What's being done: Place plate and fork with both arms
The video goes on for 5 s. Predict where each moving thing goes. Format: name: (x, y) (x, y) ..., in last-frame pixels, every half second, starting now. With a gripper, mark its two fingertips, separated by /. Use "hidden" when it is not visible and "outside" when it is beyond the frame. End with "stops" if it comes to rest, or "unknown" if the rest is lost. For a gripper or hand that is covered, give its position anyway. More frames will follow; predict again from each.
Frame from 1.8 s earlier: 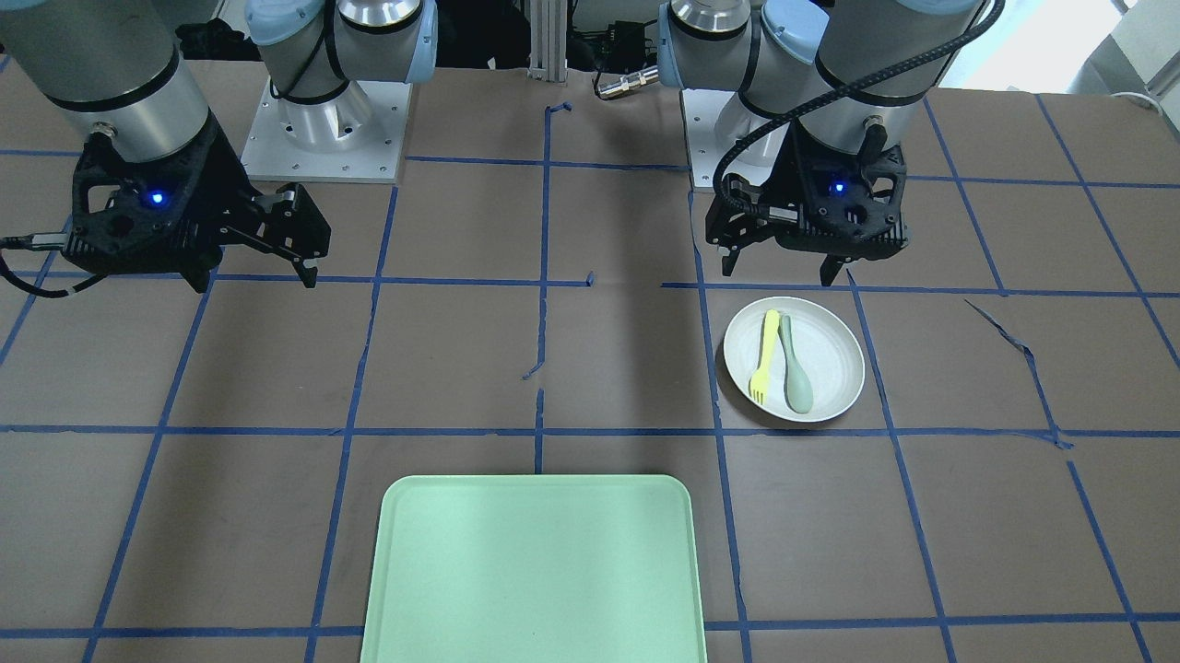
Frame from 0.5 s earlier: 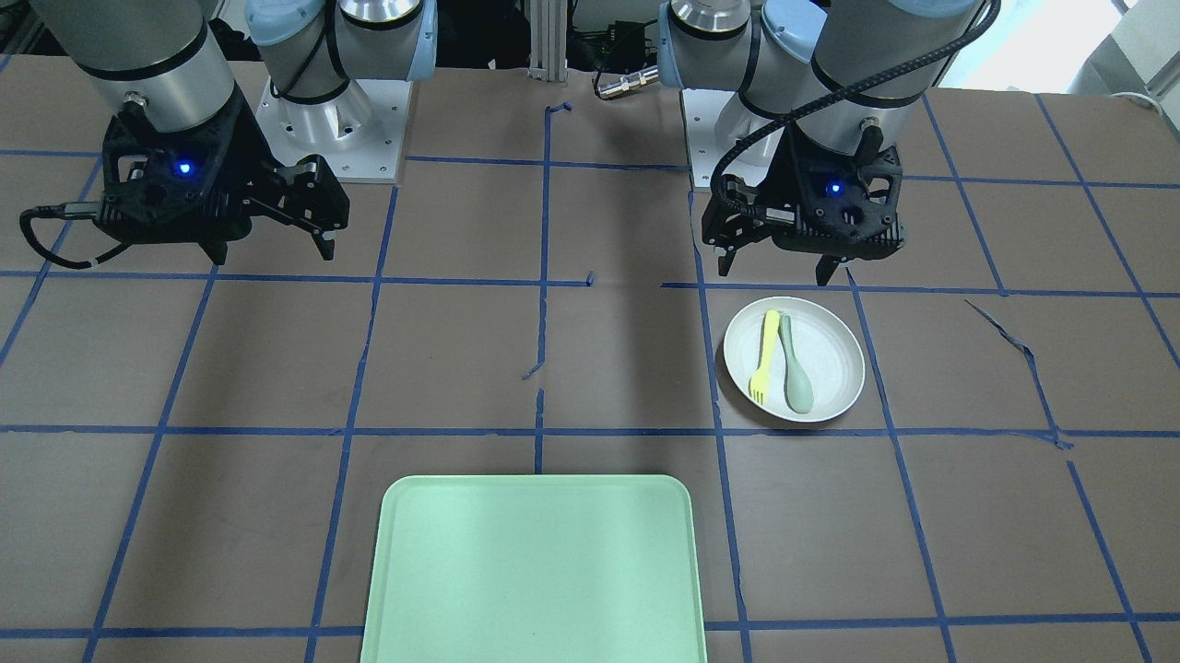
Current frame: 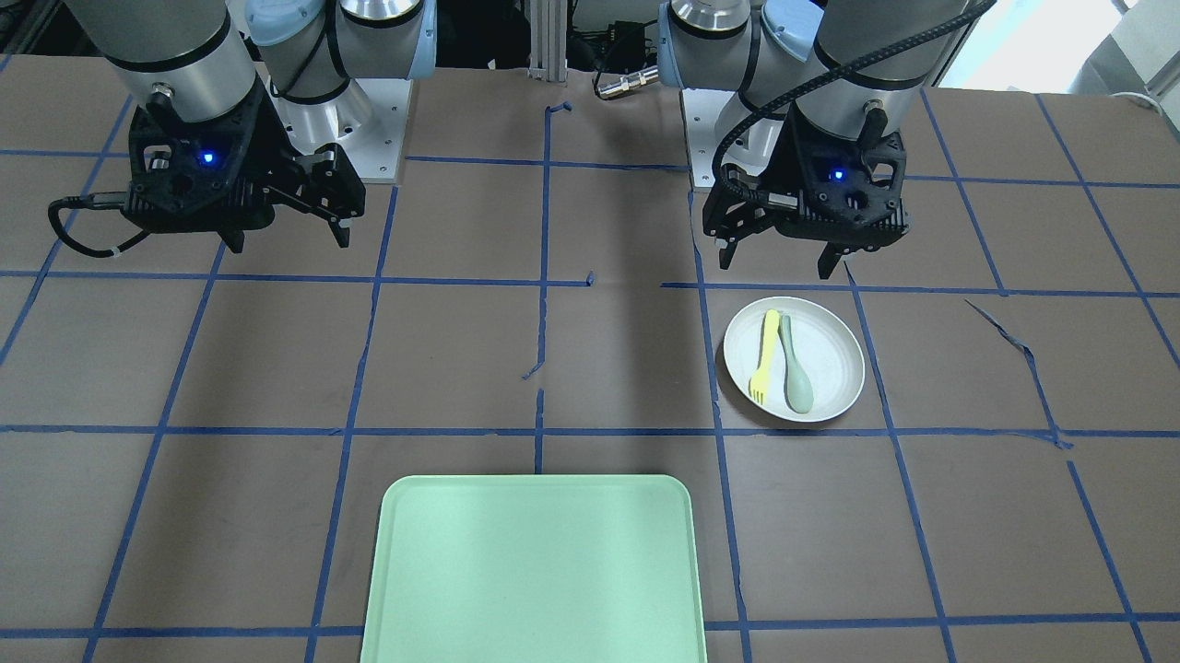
white round plate: (793, 359) (793, 359) (793, 359) (793, 359) (793, 359) (756, 392) (694, 447) (632, 503) (564, 575) (548, 581) (533, 587)
yellow plastic fork: (763, 355) (763, 355) (763, 355) (763, 355) (763, 355) (725, 389) (661, 445) (597, 501) (531, 577) (516, 586) (503, 595)
pale green spoon: (795, 367) (795, 367) (795, 367) (795, 367) (795, 367) (755, 398) (688, 451) (621, 504) (551, 577) (539, 585) (527, 593)
robot's left gripper: (817, 273)/(726, 264) (815, 270)/(724, 260) (822, 279)/(735, 269) (865, 346)/(798, 336) (878, 366)/(828, 361) (859, 369)/(851, 369) (838, 389)/(835, 389) (738, 469)/(735, 468) (648, 575)/(645, 575) (617, 592)/(613, 592) (658, 570)/(609, 565)

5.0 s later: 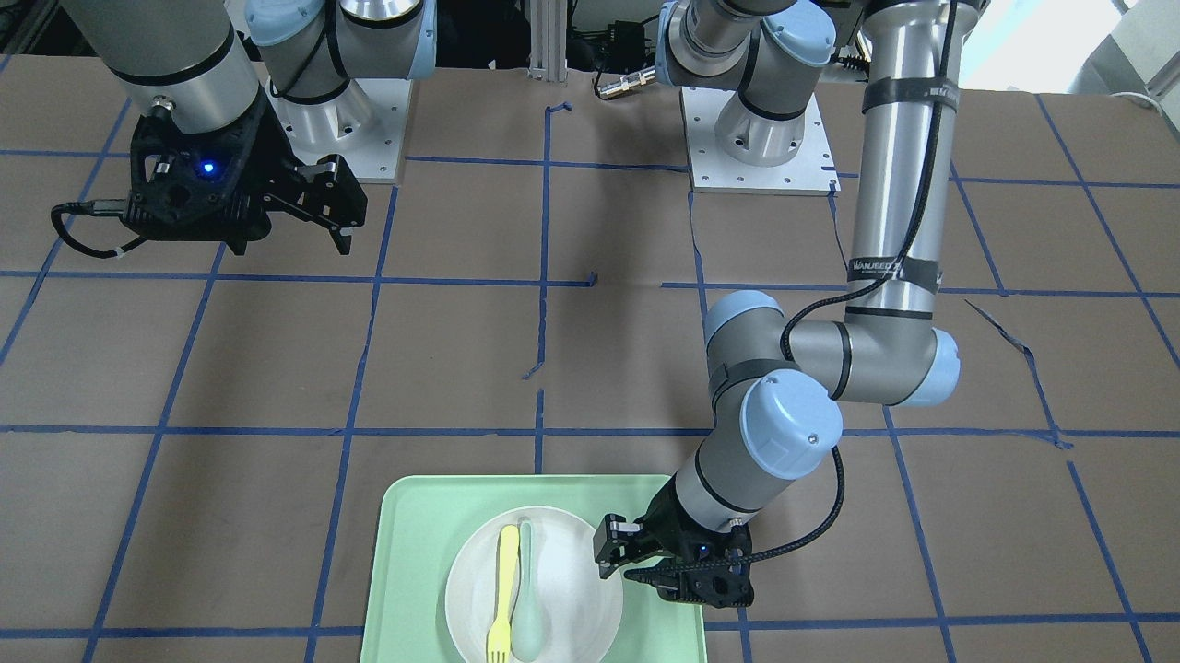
robot's left gripper: (651, 574)/(605, 570) (750, 452)/(666, 443) (785, 290)/(693, 278) (787, 256)/(696, 244) (787, 257)/(697, 245) (785, 259)/(696, 247) stops
robot's right gripper: (344, 249)/(249, 249) (345, 248)/(249, 248) (345, 249)/(249, 250) (357, 303)/(260, 306) (486, 494)/(396, 506) (537, 607)/(464, 609) (532, 610)/(474, 610) (513, 594)/(483, 595) stops

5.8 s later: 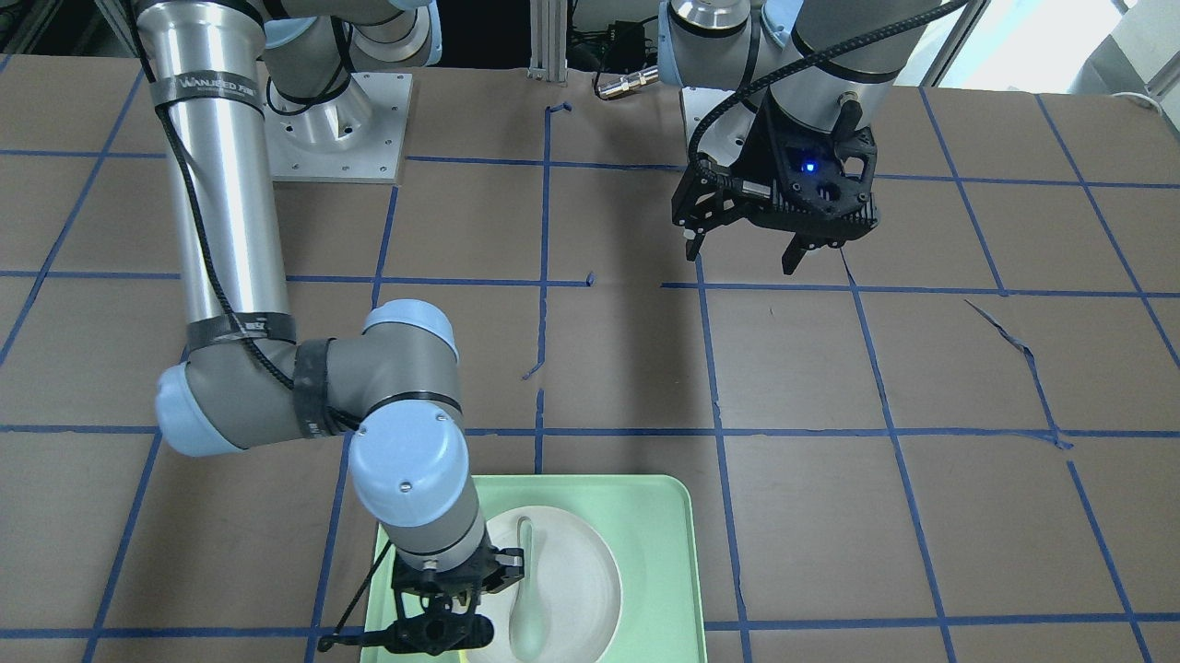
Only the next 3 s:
yellow plastic fork: (466, 595) (447, 590) (428, 584) (419, 582) stops
robot's left gripper: (781, 268)/(693, 255) (780, 269)/(692, 257) (780, 268)/(692, 256) (782, 266)/(693, 254) (783, 262)/(694, 250) (785, 258)/(696, 246) (805, 256)/(714, 249)
robot's right gripper: (476, 597)/(469, 597) (399, 586)/(392, 587) (411, 571)/(403, 571) (434, 559)/(389, 560) (399, 432)/(307, 435) (336, 263)/(236, 257) (332, 239)/(233, 231)

